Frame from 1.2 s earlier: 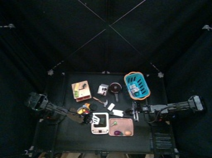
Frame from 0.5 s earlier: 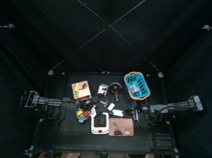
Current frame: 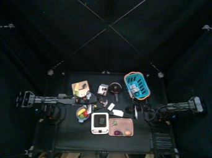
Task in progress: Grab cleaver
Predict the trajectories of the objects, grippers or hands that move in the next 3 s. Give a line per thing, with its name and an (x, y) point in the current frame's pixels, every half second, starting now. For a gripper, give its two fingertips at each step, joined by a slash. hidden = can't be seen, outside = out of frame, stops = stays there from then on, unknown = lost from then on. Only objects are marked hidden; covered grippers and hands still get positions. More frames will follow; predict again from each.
robot's left gripper: (100, 101)/(100, 109) (94, 100)/(94, 109) (93, 102)/(92, 110) (92, 102)/(92, 110) stops
robot's right gripper: (123, 110)/(123, 110) (125, 113)/(125, 113) (125, 117)/(126, 114) (125, 116)/(127, 112) (125, 117)/(128, 113) (124, 119)/(127, 113) (124, 119)/(127, 114)

